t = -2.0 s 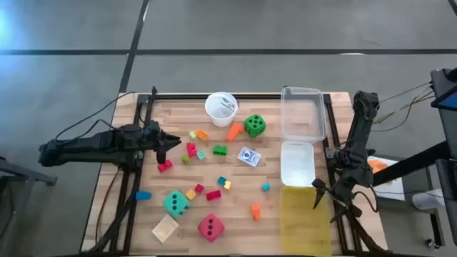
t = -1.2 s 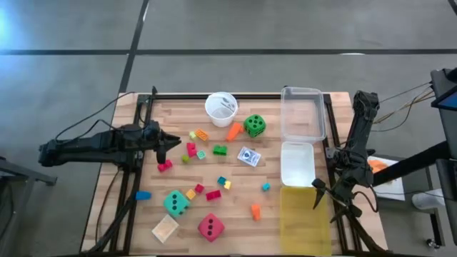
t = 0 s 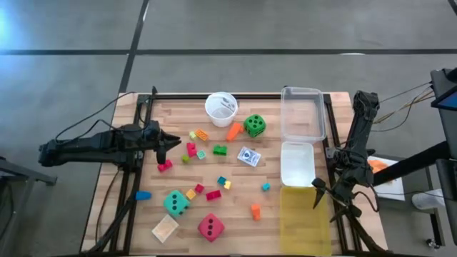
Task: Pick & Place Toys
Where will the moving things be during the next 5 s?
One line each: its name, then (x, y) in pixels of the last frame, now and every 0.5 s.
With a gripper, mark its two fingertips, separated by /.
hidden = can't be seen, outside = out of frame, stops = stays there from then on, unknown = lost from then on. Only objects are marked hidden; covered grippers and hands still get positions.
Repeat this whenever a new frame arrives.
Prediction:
robot's right gripper: (329, 223)/(313, 210) (310, 198)/(302, 179) (298, 189)/(293, 170) (278, 195)/(272, 177) (259, 197)/(256, 179) (243, 174)/(248, 157) (242, 164)/(247, 150) (248, 161)/(253, 148) (248, 164)/(253, 151) (247, 166)/(252, 153) (247, 168)/(251, 155)

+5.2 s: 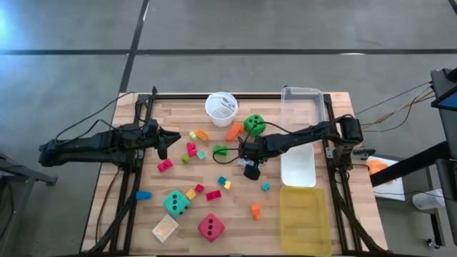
blue and white card deck: (250, 160) (250, 160) (250, 160) hidden (283, 163) (289, 165) (294, 167) (294, 168) (292, 168) stops
robot's right gripper: (248, 168)/(252, 155) (250, 167)/(254, 155) (251, 168)/(254, 156) (255, 170)/(262, 159) (280, 171)/(292, 165) (290, 170)/(303, 167) (289, 170)/(302, 169) (287, 169)/(300, 167) (287, 171)/(300, 169) (286, 173)/(300, 171) (284, 174)/(300, 170)

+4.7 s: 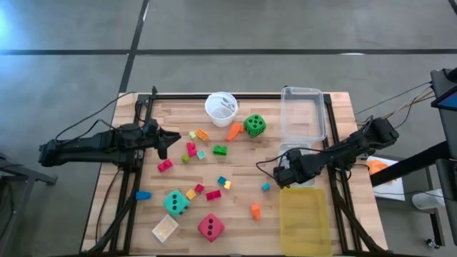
robot's right gripper: (285, 173)/(300, 171) (284, 174)/(299, 170) (275, 180)/(284, 165) (267, 195)/(264, 181) (268, 194)/(265, 184) (267, 193)/(264, 183) (268, 193)/(264, 184) (266, 190)/(265, 186) (264, 189)/(264, 185) (288, 199)/(288, 195) (296, 208)/(297, 204)

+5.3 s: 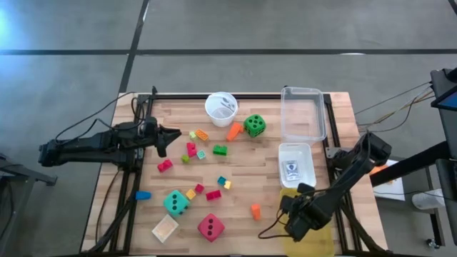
robot's left gripper: (181, 131)/(182, 134) (181, 131)/(182, 134) (181, 131)/(182, 134) (181, 131)/(182, 134) (181, 131)/(182, 134) (181, 131)/(182, 134) (189, 143)/(189, 147) (191, 151)/(191, 155) stops
robot's right gripper: (293, 210)/(294, 206) (293, 208)/(294, 205) (292, 210)/(293, 206) (291, 216)/(294, 204) (297, 214)/(300, 201) (283, 213)/(290, 201) (269, 207)/(278, 199) (260, 208)/(270, 200) (253, 209)/(264, 202) stops

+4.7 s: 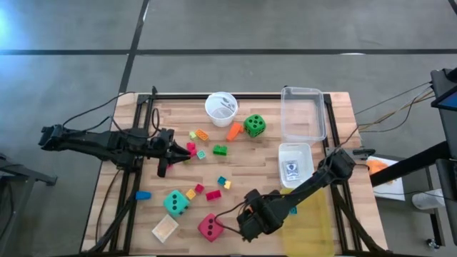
robot's left gripper: (191, 154)/(191, 159) (191, 155)/(191, 158) (191, 155)/(191, 159) (191, 155)/(191, 159) (191, 157)/(191, 161) (191, 158)/(190, 163) (191, 158)/(190, 163) (191, 158)/(190, 163) (191, 158)/(190, 163) (191, 158)/(190, 163) (191, 167)/(189, 172)
robot's right gripper: (251, 210)/(261, 203) (254, 208)/(262, 203) (255, 210)/(259, 207) (261, 211)/(266, 207) (289, 213)/(295, 210) (303, 213)/(308, 210) (294, 221)/(299, 218) (292, 221)/(297, 218) (290, 222)/(299, 216) (292, 223)/(302, 217) (287, 223)/(297, 215)

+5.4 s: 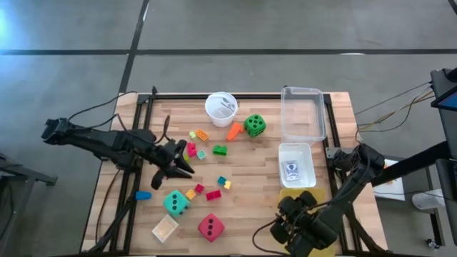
robot's left gripper: (195, 174)/(192, 179) (194, 178)/(189, 188) (185, 181)/(183, 191) (182, 178)/(180, 188) (181, 177)/(178, 187) (181, 177)/(178, 187) (182, 176)/(179, 186) (179, 163)/(179, 174) (180, 157)/(181, 168) stops
robot's right gripper: (277, 214)/(286, 204) (272, 214)/(280, 205) (245, 222)/(251, 211) (235, 219)/(241, 208) (233, 221)/(238, 209) (231, 226)/(237, 209) (229, 227)/(237, 211) (219, 223)/(228, 210) (212, 229)/(222, 215) (209, 233)/(219, 217) (211, 237)/(219, 223)

